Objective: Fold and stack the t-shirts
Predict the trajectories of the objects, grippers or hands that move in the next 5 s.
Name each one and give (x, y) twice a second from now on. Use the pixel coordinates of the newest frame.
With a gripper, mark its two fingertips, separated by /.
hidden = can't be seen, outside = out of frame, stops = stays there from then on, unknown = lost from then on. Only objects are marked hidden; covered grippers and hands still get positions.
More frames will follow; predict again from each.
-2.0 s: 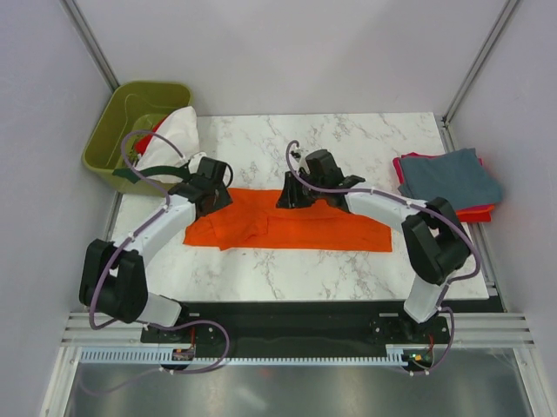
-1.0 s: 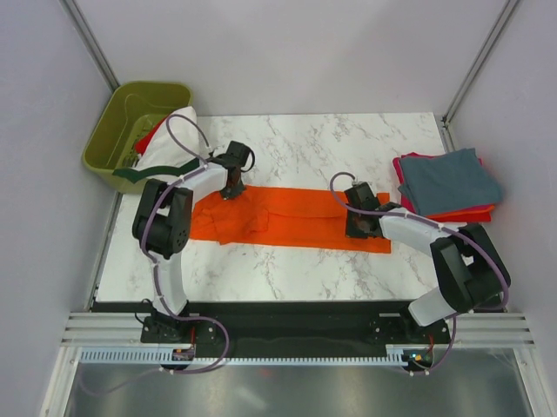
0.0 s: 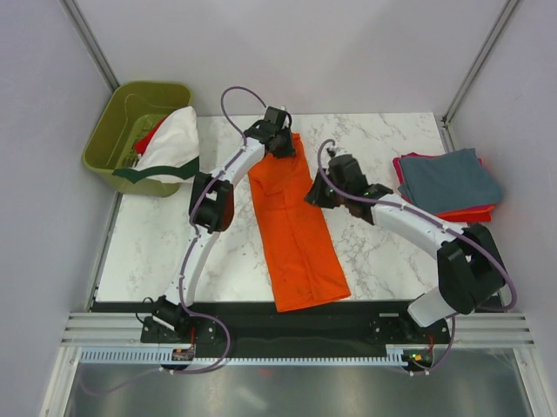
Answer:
orange t-shirt: (296, 223) (295, 223) (295, 222) (297, 218) (302, 205) (302, 204) (302, 204) (302, 204) (302, 204) (302, 204) (302, 196)
robot's left gripper: (295, 155)/(295, 155) (270, 139)/(273, 138) (252, 153)/(255, 152) (248, 159)/(250, 158) (250, 162)/(253, 161) (252, 193)/(263, 189) (251, 239)/(262, 236) (261, 272)/(270, 270) (268, 283)/(275, 280) (270, 282)/(270, 282) (275, 269)/(275, 269)
robot's right gripper: (304, 200)/(308, 201) (309, 162)/(320, 167) (299, 152)/(306, 157) (304, 152)/(304, 152) (324, 139)/(328, 144) (325, 148)/(334, 153) (335, 218)/(345, 222) (333, 269)/(344, 270) (337, 279)/(340, 280) (338, 281)/(338, 281) (333, 261)/(333, 261)

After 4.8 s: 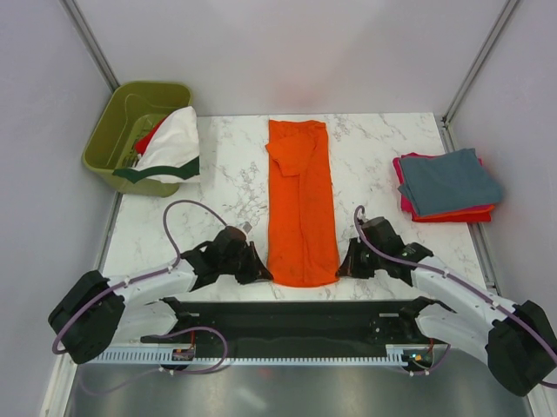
orange t-shirt: (302, 204) (301, 185) (301, 179) (301, 173) (301, 172) (301, 172) (301, 172) (301, 174) (302, 181) (303, 192) (304, 196)
robot's left gripper: (272, 277)/(272, 277) (276, 232)/(276, 232) (272, 197)/(272, 197) (276, 180)/(276, 180) (267, 183)/(279, 173) (264, 217)/(276, 210) (267, 222)/(276, 216) (271, 221)/(275, 219) (271, 224)/(271, 224) (274, 234)/(274, 234) (272, 223)/(272, 223)
robot's right gripper: (336, 275)/(336, 275) (335, 223)/(335, 223) (333, 186)/(333, 186) (333, 175)/(333, 175) (325, 169)/(342, 177) (333, 207)/(345, 211) (331, 217)/(338, 219) (333, 219)/(334, 219) (334, 219)/(334, 219) (342, 224)/(342, 224) (344, 205)/(344, 205)

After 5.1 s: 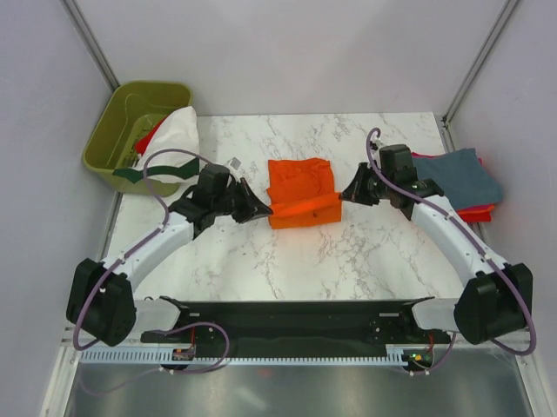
orange t-shirt: (304, 194) (303, 188) (303, 179) (303, 177) (303, 177) (303, 177) (303, 177) (303, 180) (301, 176) (298, 173) (298, 173)
robot's left gripper: (271, 212)/(271, 212) (267, 179)/(267, 179) (267, 157)/(280, 145) (260, 167)/(275, 157) (267, 152)/(277, 147) (272, 157)/(279, 154) (274, 154)/(274, 154) (268, 160)/(268, 160) (265, 153)/(265, 153) (259, 156)/(259, 156) (249, 167)/(263, 161)
robot's right gripper: (341, 197)/(341, 197) (338, 171)/(338, 171) (326, 148)/(344, 158) (330, 163)/(341, 168) (330, 155)/(337, 157) (327, 153)/(335, 156) (327, 153)/(327, 154) (326, 153)/(326, 153) (324, 146)/(324, 146) (314, 147)/(322, 151) (313, 149)/(320, 152)

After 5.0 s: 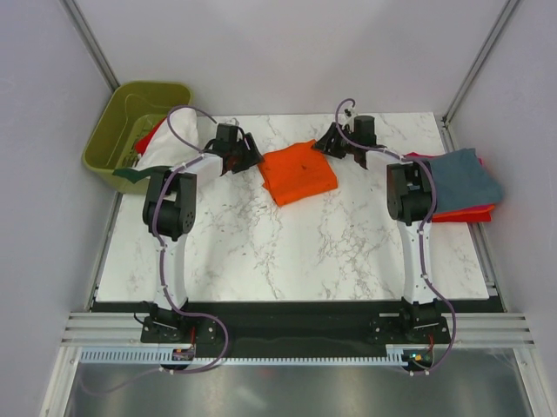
orange t-shirt: (298, 173) (298, 176) (298, 177) (298, 177) (296, 175) (296, 174) (297, 175) (298, 177) (307, 171) (368, 168) (442, 176)
robot's left gripper: (249, 167)/(263, 161) (254, 168)/(268, 162) (260, 161)/(272, 157) (261, 164)/(271, 160) (267, 159)/(269, 158) (269, 156)/(272, 155) (270, 156)/(272, 154) (271, 157)/(271, 157) (274, 153)/(274, 153) (332, 158)/(332, 158) (413, 174)/(413, 174)
robot's right gripper: (313, 149)/(320, 152) (317, 171)/(326, 176) (318, 155)/(328, 160) (317, 153)/(328, 159) (318, 155)/(329, 159) (322, 158)/(332, 163) (318, 155)/(326, 159) (321, 159)/(321, 159) (331, 152)/(331, 152) (395, 140)/(395, 140) (481, 145)/(481, 145)

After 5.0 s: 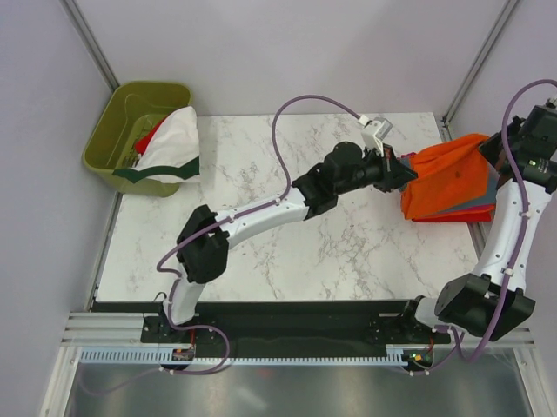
orange t-shirt: (447, 176) (465, 179) (457, 176) (449, 178) (448, 178) (448, 178) (450, 181) stops
robot's left gripper: (416, 174)/(416, 174) (433, 174)/(433, 174) (418, 162)/(418, 162) (388, 151)/(404, 152) (348, 132)/(374, 135) (317, 165)/(342, 168) (316, 167)/(341, 171) (317, 168)/(342, 171) (317, 169)/(341, 173) (285, 164)/(312, 166) (241, 216)/(268, 217)
robot's right gripper: (486, 146)/(486, 146) (507, 154)/(507, 154) (484, 140)/(490, 147) (469, 121)/(489, 141) (454, 131)/(459, 140) (429, 170)/(430, 174) (442, 162)/(443, 166) (451, 152)/(450, 155) (456, 144)/(454, 148) (401, 123)/(404, 127) (344, 197)/(368, 200)

